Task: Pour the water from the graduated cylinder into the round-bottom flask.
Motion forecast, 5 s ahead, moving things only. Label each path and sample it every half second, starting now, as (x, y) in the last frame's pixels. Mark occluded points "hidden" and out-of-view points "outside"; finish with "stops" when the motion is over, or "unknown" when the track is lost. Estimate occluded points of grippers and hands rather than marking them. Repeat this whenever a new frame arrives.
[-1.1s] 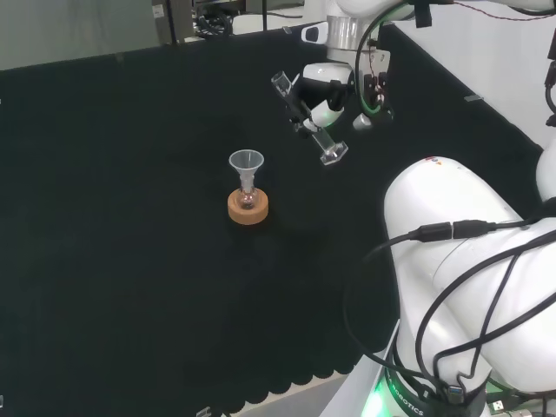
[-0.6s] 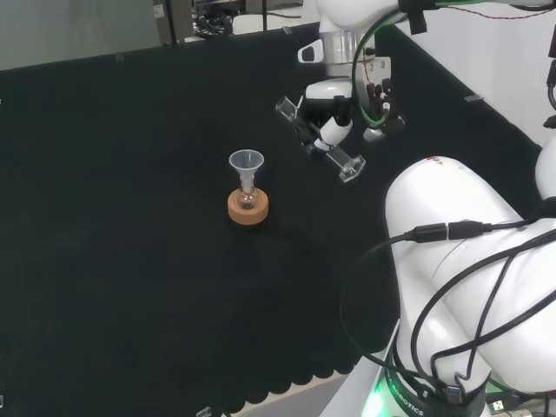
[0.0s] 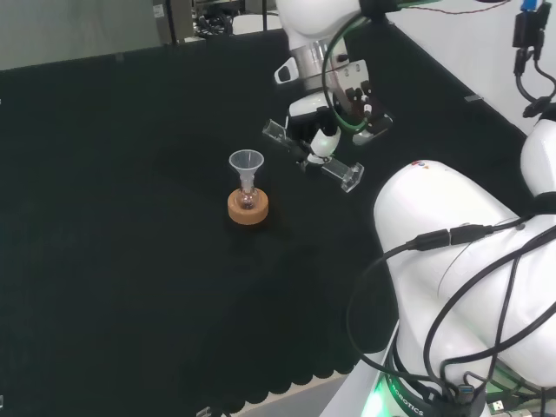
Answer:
robot's hand: (305, 167) (306, 171) (309, 172) (309, 176) (313, 178) (309, 175) (309, 173) (308, 173) (308, 171) (305, 170) (304, 168)

